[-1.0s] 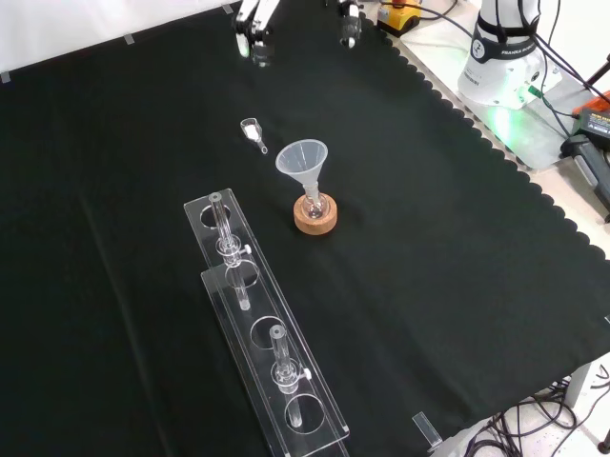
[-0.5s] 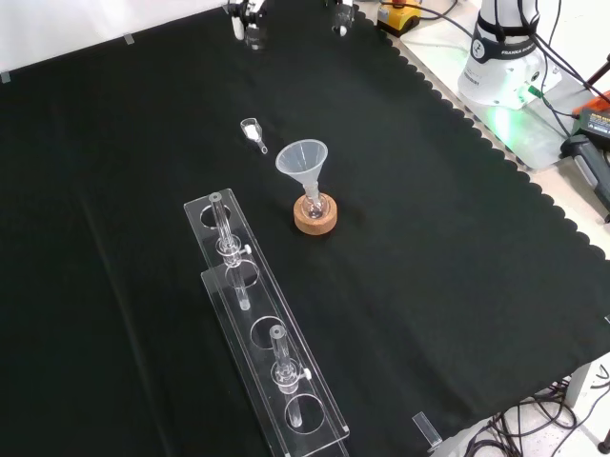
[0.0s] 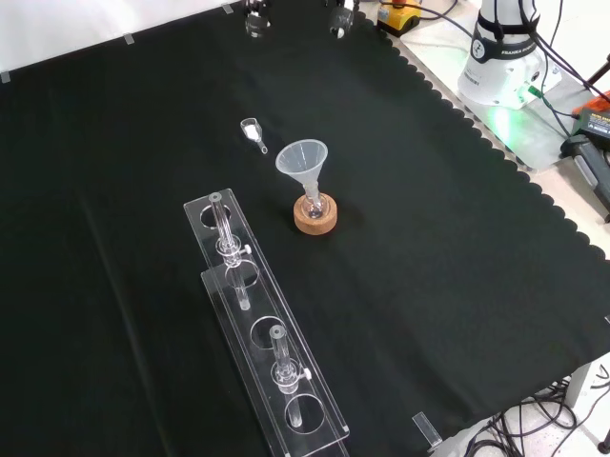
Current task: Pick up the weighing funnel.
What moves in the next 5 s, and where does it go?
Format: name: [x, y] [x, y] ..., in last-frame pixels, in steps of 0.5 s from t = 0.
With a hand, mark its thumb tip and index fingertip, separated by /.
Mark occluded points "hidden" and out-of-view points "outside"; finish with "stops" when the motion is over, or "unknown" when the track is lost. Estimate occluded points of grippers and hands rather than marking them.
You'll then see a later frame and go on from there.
white and black robot hand: [337, 34]/[255, 32] [317, 51]/[244, 30] [297, 70]/[228, 53] [277, 72]/[212, 57] [267, 85]/[204, 73] [275, 118]/[212, 114] [283, 127]/[222, 125] [286, 130]/[226, 130] [283, 132]/[228, 133] [278, 134]/[231, 133] [275, 135]/[237, 130]

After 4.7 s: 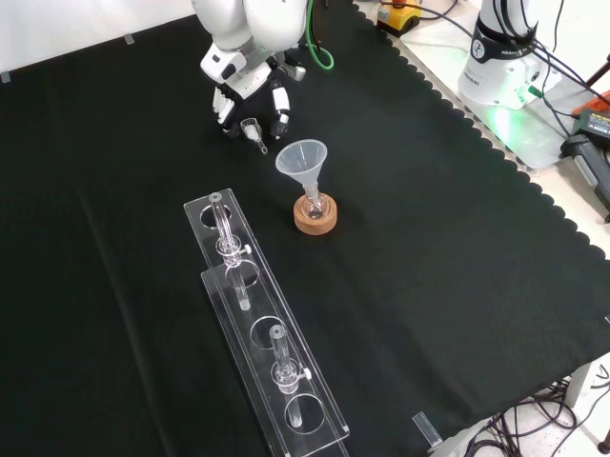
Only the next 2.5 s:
small glass weighing funnel with white powder: [254, 133] [256, 132] [259, 131] [260, 121] [259, 106] [258, 97]
white and black robot hand: [275, 135]/[233, 133] [274, 135]/[240, 129] [272, 135]/[248, 124] [272, 126]/[251, 112] [272, 110]/[251, 96] [273, 101]/[251, 86]

